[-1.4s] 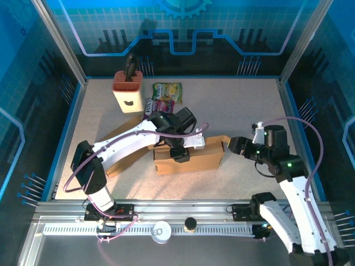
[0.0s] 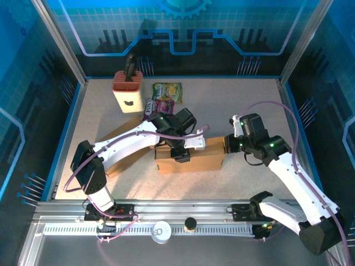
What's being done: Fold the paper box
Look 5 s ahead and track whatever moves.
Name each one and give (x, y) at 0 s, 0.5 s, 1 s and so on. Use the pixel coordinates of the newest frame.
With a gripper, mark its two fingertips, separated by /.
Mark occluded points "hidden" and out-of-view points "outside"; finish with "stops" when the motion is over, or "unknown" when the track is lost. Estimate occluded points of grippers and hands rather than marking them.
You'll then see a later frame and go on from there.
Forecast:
robot's left gripper: (186, 149)/(187, 159) (187, 149)/(188, 159) (186, 148)/(188, 158) (183, 139)/(188, 153) (175, 131)/(183, 143) (147, 140)/(159, 146) (148, 141)/(154, 145) (152, 142)/(155, 144) (156, 143)/(156, 143) (157, 144)/(159, 144) (158, 143)/(160, 143)

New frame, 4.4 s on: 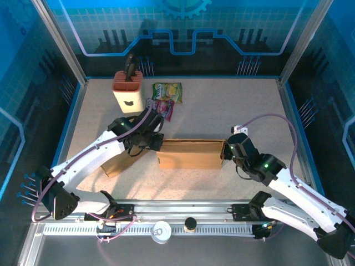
brown cardboard box: (191, 154) (191, 154) (191, 154) (191, 155) (191, 155) (192, 155) (193, 155) (193, 154) (193, 155) (197, 156) (202, 155)
robot's left gripper: (157, 144)/(158, 144) (158, 143)/(159, 143) (158, 144)/(160, 145) (156, 146)/(157, 147) (157, 148)/(157, 148) (157, 149)/(157, 149) (156, 149)/(157, 149) (149, 148)/(160, 149) (154, 148)/(161, 148) (162, 154)/(166, 155) (176, 165)/(180, 167)
robot's right gripper: (226, 143)/(226, 143) (226, 143)/(226, 143) (227, 143)/(227, 143) (226, 144)/(226, 144) (223, 148)/(231, 149) (222, 147)/(229, 159) (221, 143)/(222, 156) (222, 149)/(222, 157) (222, 149)/(222, 156) (224, 150)/(226, 155) (224, 161)/(226, 165)

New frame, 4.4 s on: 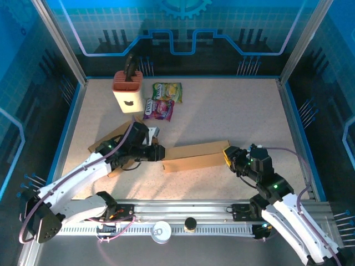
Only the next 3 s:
brown cardboard box: (196, 156) (201, 155) (206, 155) stops
robot's left gripper: (161, 153)/(165, 154) (174, 163)/(178, 165) (176, 168)/(182, 170) (165, 158)/(177, 159) (123, 146)/(142, 141) (100, 146)/(121, 139) (102, 140)/(122, 135)
robot's right gripper: (224, 150)/(225, 156) (224, 159)/(226, 163) (219, 167)/(224, 176) (221, 160)/(227, 170) (242, 139)/(259, 148) (241, 142)/(261, 145) (234, 131)/(253, 130)

